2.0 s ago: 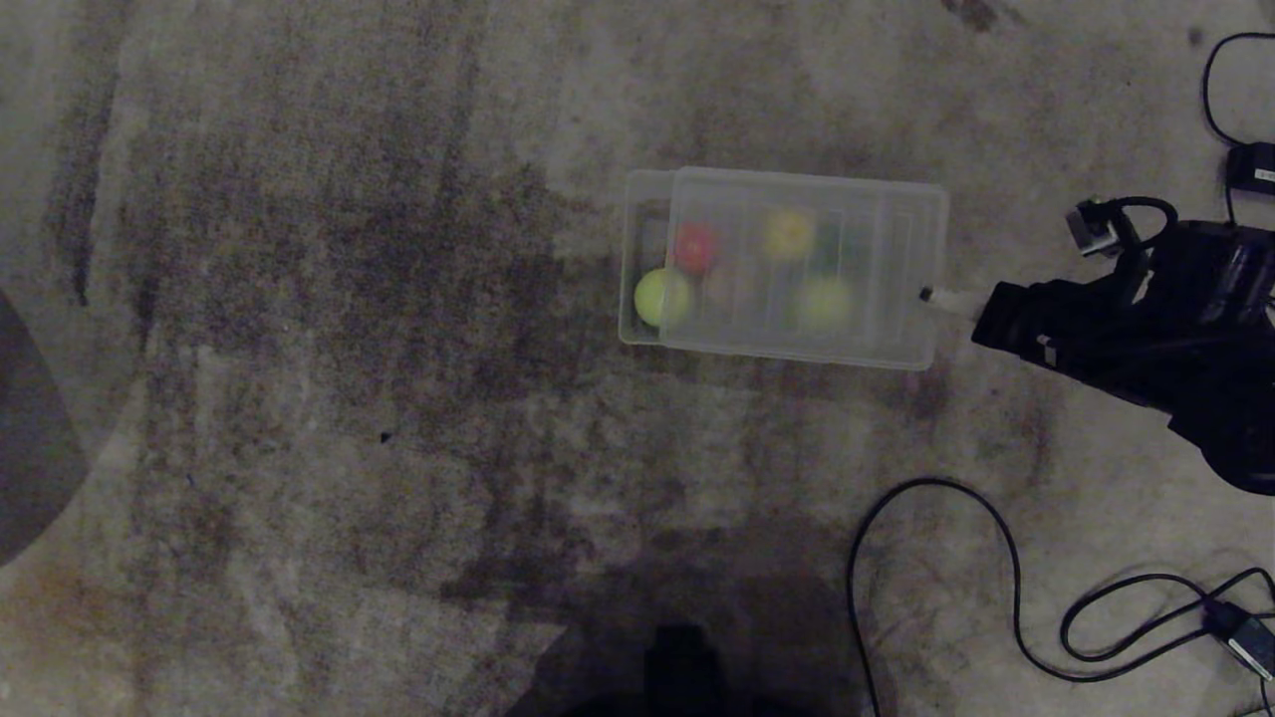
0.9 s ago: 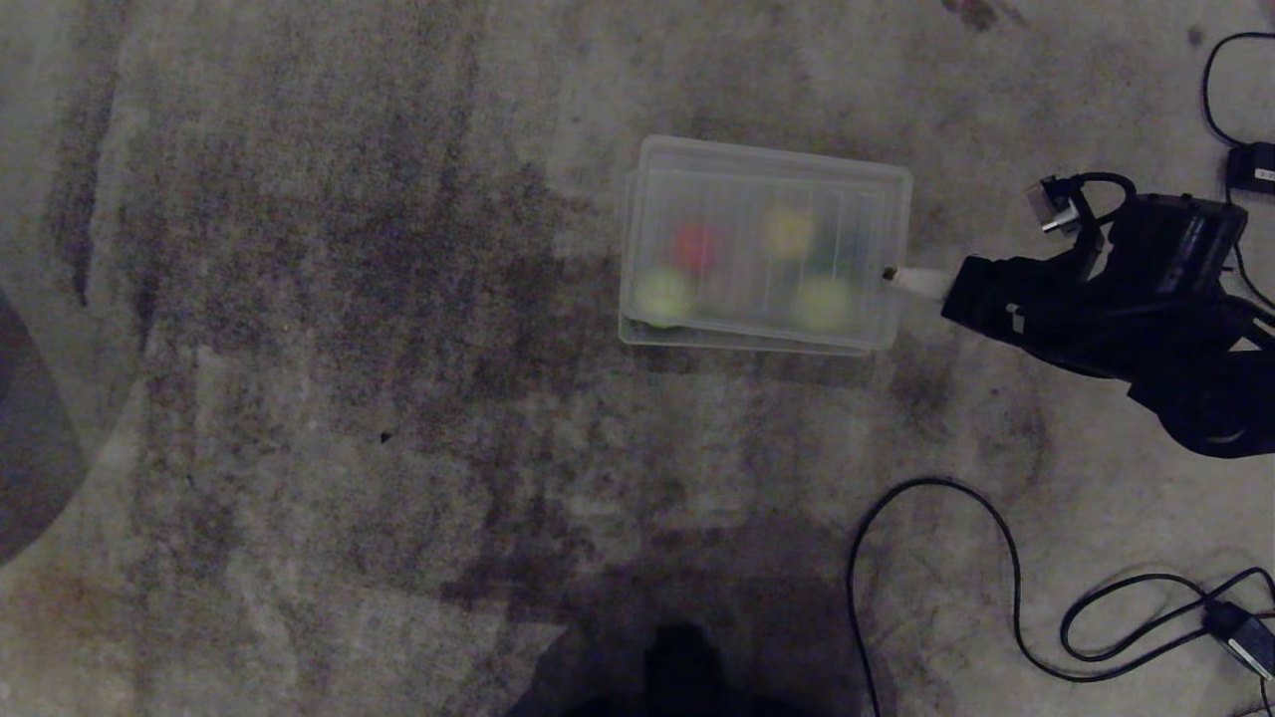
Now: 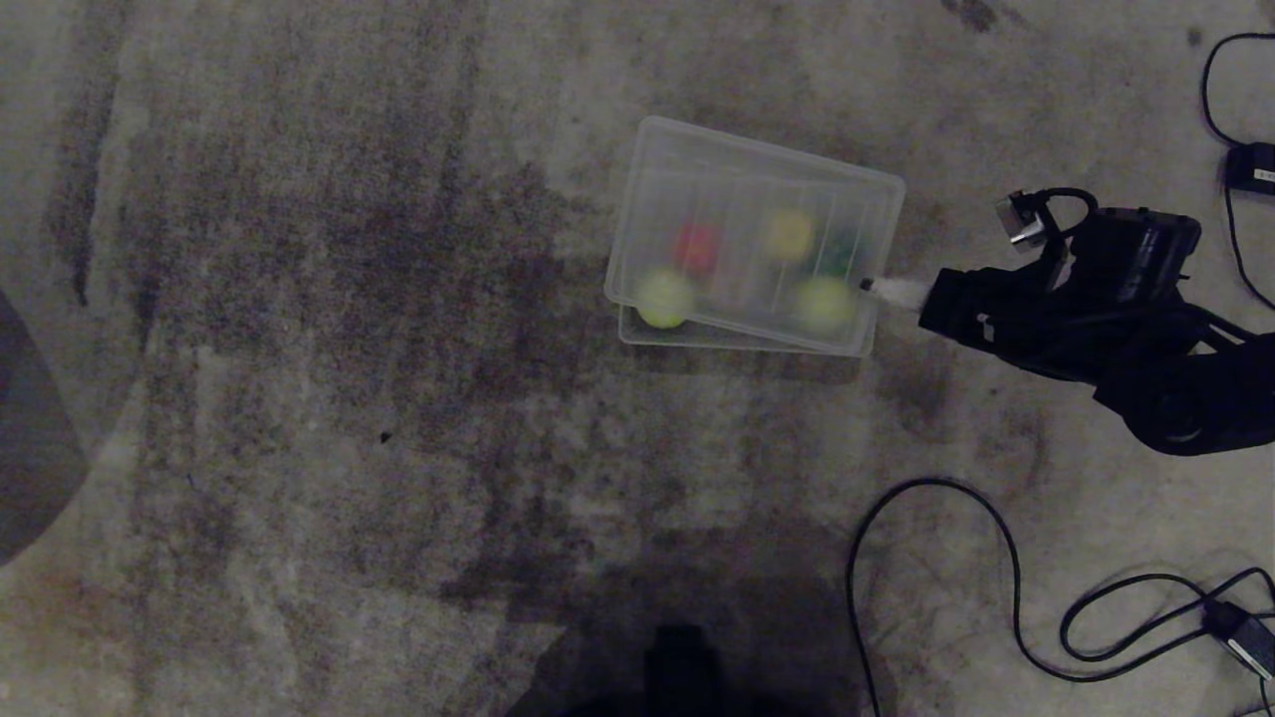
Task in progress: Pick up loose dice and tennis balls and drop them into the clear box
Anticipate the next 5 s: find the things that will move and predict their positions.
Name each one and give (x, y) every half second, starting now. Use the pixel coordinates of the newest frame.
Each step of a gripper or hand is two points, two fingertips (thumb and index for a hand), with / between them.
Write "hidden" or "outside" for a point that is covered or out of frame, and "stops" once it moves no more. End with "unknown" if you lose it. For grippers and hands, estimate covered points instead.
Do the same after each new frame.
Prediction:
translucent plastic lid: (755, 237) (767, 245) (766, 246) (761, 277) (763, 376) (776, 337) (780, 302) (779, 284) (768, 278) stops
robot's right gripper: (871, 299)/(872, 299) (883, 305)/(884, 305) (891, 309)/(892, 310) (886, 334)/(887, 335) (892, 391)/(893, 390) (906, 355)/(907, 355) (903, 331)/(904, 331) (903, 311)/(905, 311) (894, 301)/(905, 299) (892, 298)/(911, 293) (891, 286)/(909, 305)

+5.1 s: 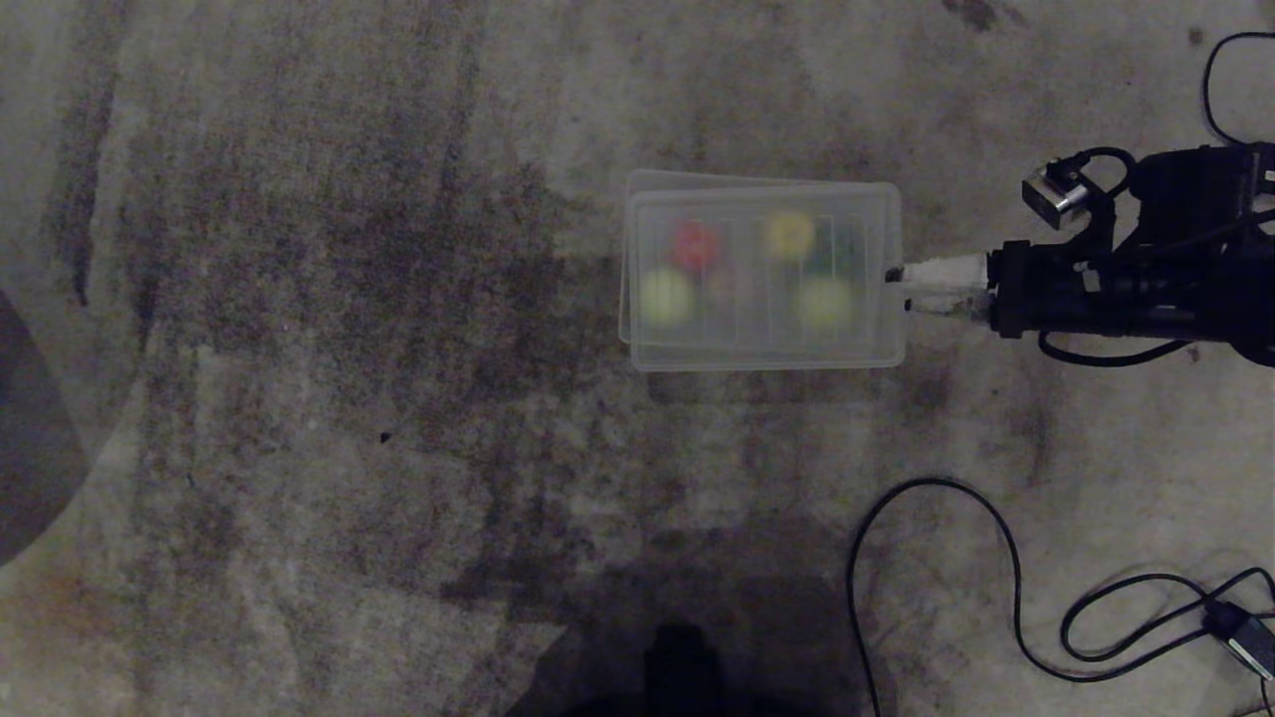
translucent plastic lid: (765, 277) (764, 277) (758, 276) (753, 271) (751, 269) (751, 269) (749, 265) (744, 257) (736, 245) stops
robot's right gripper: (897, 287)/(913, 311) (913, 324)/(915, 325) (906, 333)/(907, 334) (882, 323)/(883, 323) (881, 330)/(882, 330) (898, 367)/(899, 368) (879, 380)/(880, 381) (855, 374)/(855, 375) (859, 351)/(860, 352) (870, 382)/(871, 383) (915, 320)/(916, 321)

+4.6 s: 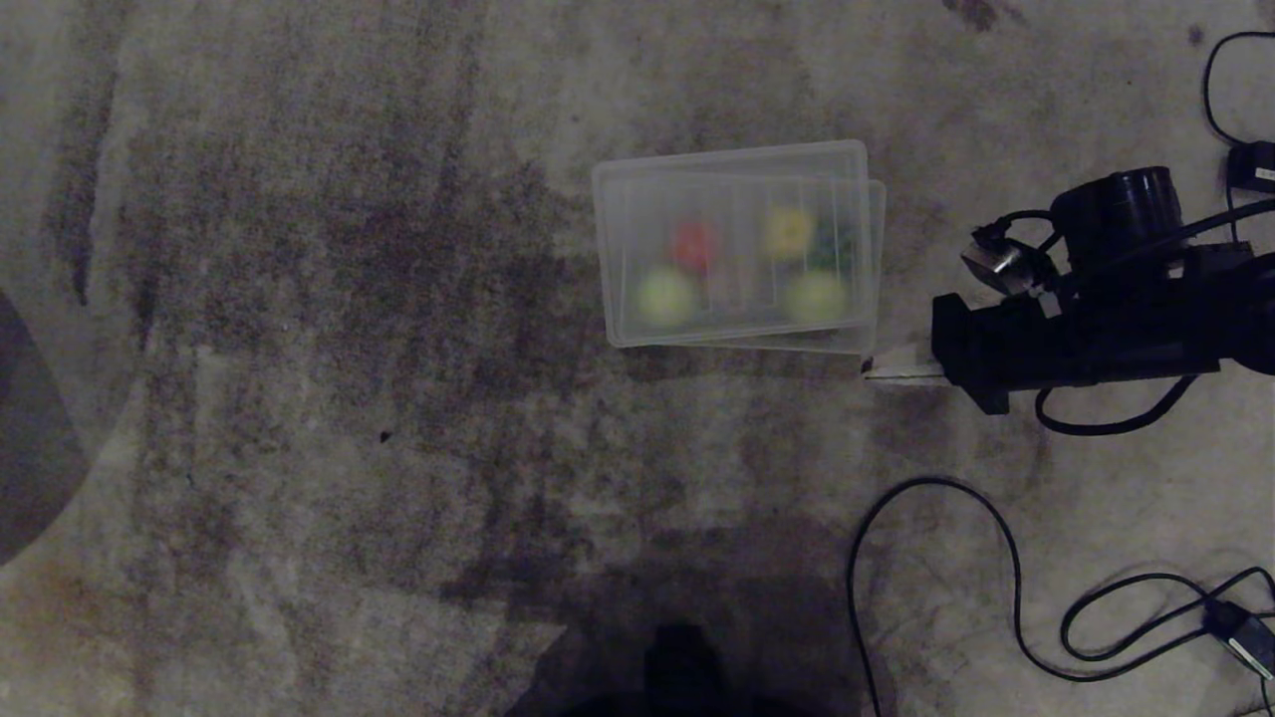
robot's right gripper: (873, 378)/(874, 379) (917, 308)/(918, 309) (899, 262)/(899, 263) (862, 252)/(863, 253) (839, 272)/(839, 273) (825, 297)/(825, 298) (827, 325)/(828, 326) (835, 341)/(836, 341) (840, 327)/(841, 328) (850, 316)/(851, 317) (895, 203)/(896, 204)

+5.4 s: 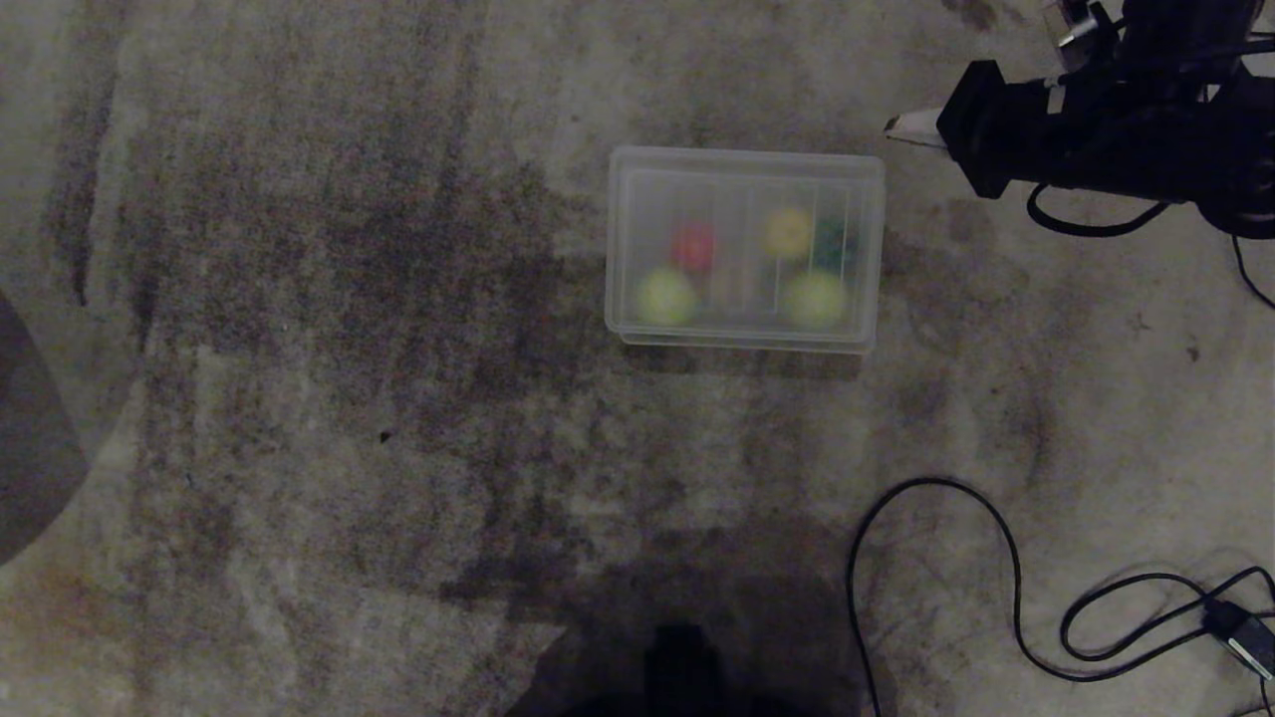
translucent plastic lid: (745, 245) (745, 245) (744, 247) (743, 253) (741, 259) (739, 264) (739, 265) (743, 266) (749, 267) stops
robot's right gripper: (894, 139)/(895, 140) (870, 118)/(871, 119) (840, 130)/(841, 131) (823, 170)/(824, 171) (828, 182)/(829, 183) (840, 184)/(841, 185) (833, 223)/(834, 224) (836, 291)/(837, 292) (846, 316)/(847, 317) (863, 333)/(864, 333) (865, 325)/(866, 326)

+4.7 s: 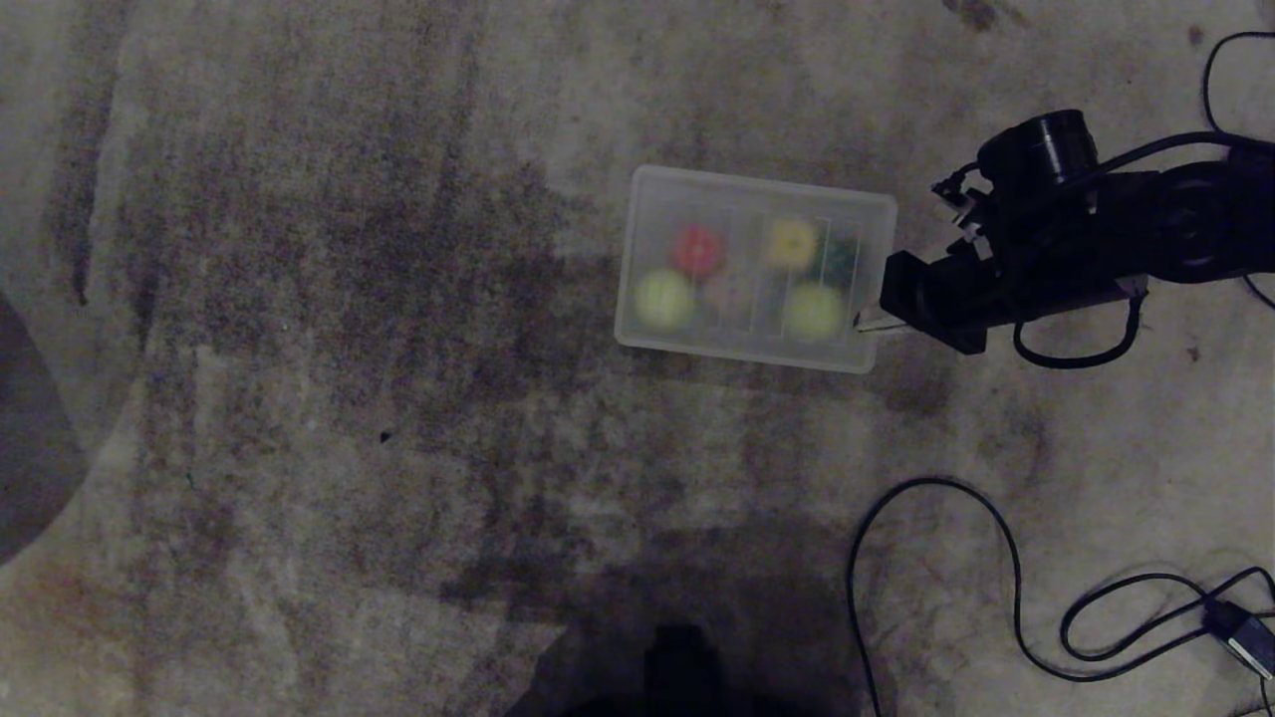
translucent plastic lid: (755, 269) (755, 269) (755, 269) (755, 269) (755, 269) (755, 269) (755, 269) (754, 270) (746, 290) (738, 309) (728, 336)
clear plastic box: (753, 271) (753, 271) (753, 271) (753, 271) (753, 271) (753, 271) (753, 271) (752, 272) (744, 293) (736, 313) (728, 342)
robot's right gripper: (866, 335)/(867, 335) (870, 318)/(871, 319) (1003, 418)/(1005, 418) (1235, 643)/(1237, 642) outside outside outside stops

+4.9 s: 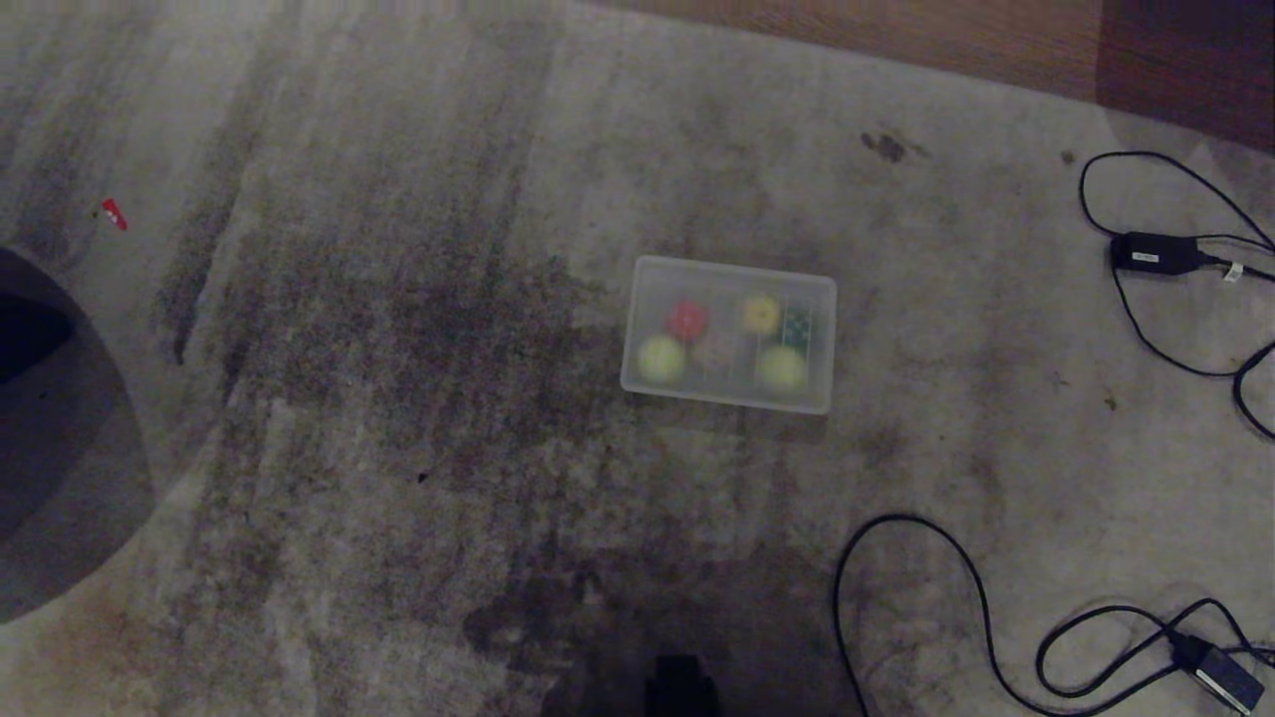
translucent plastic lid: (729, 333) (722, 361) (718, 389) (713, 417) (711, 444) (709, 472) (707, 500) (706, 530) (724, 548) (753, 560) (781, 572)
clear plastic box: (729, 339) (722, 367) (718, 395) (713, 423) (710, 450) (707, 478) (707, 506) (706, 537) (724, 556) (752, 568) (780, 580)
human hand on the left: outside outside outside outside outside outside (1257, 6)/(1263, 20) (1220, 62)/(1226, 76) outside outside outside
human hand on the right: outside outside outside outside outside outside (1267, 36)/(1253, 66) (1225, 89)/(1211, 117) outside outside outside

